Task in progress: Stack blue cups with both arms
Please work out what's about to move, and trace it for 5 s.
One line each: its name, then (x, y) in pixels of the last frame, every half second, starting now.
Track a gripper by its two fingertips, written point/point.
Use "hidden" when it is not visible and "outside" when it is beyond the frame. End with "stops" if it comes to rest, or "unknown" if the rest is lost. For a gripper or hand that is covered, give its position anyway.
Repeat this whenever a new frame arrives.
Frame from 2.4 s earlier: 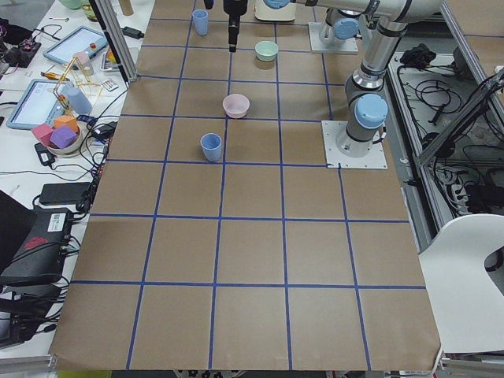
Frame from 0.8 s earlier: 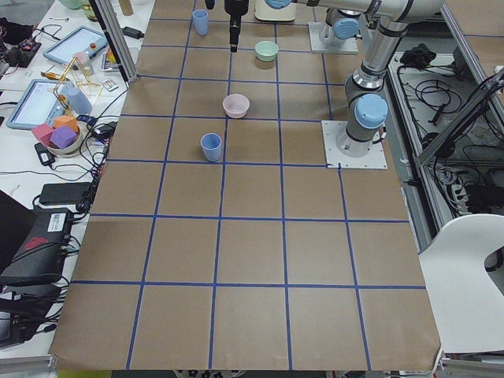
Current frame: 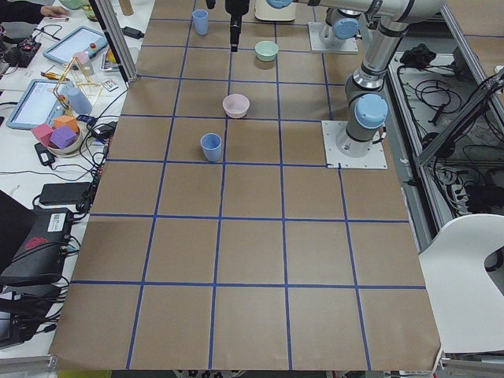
blue cup: (211, 147) (211, 147) (211, 147) (211, 147) (211, 147) (211, 147) (208, 142) (202, 134) (198, 122) (194, 92) (193, 76)
robot's left gripper: (234, 52)/(236, 36) (235, 53)/(237, 38) (217, 84)/(221, 68) (204, 125)/(207, 109) (204, 141)/(207, 126) (207, 144)/(209, 129) (209, 141)/(211, 133) (206, 135)/(206, 134) (198, 113)/(197, 112) (192, 80)/(192, 80) (198, 61)/(198, 60)
robot's right gripper: outside outside outside outside outside outside outside outside outside (201, 6)/outside (202, 15)/(201, 6)

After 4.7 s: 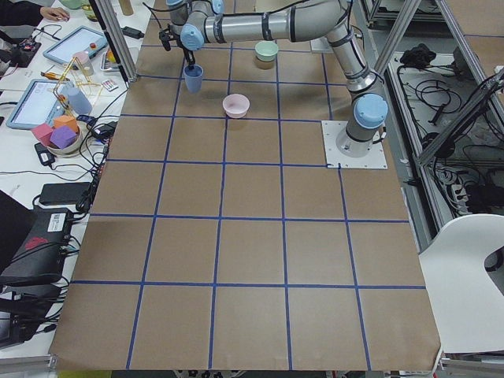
blue cup: hidden hidden hidden hidden hidden hidden hidden (194, 35) (192, 40) (190, 45) (188, 50)
robot's left gripper: (192, 69)/(192, 69) (199, 59)/(199, 58) (195, 59)/(194, 59) (194, 61)/(193, 59) (195, 54)/(191, 41) (222, 40)/(218, 25) (261, 39)/(256, 25) (248, 50)/(245, 35) (237, 50)/(235, 35) stops
robot's right gripper: (201, 10)/(200, 0) (202, 18)/(201, 9) (204, 23)/(203, 14) (203, 21)/(202, 19) (200, 13)/(200, 13) (197, 9)/(198, 9) (199, 24)/(199, 23) (198, 33)/(199, 32) (193, 40)/(193, 40) (191, 47)/(191, 46) (192, 48)/(192, 47)

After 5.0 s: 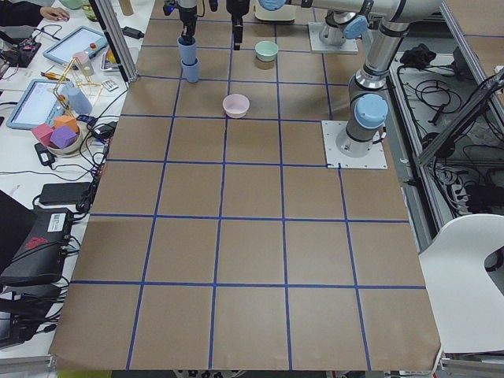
robot's right gripper: (192, 48)/(192, 47) (192, 48)/(192, 48) (190, 51)/(194, 44) (190, 34)/(197, 23) (206, 1)/outside outside outside outside outside outside outside

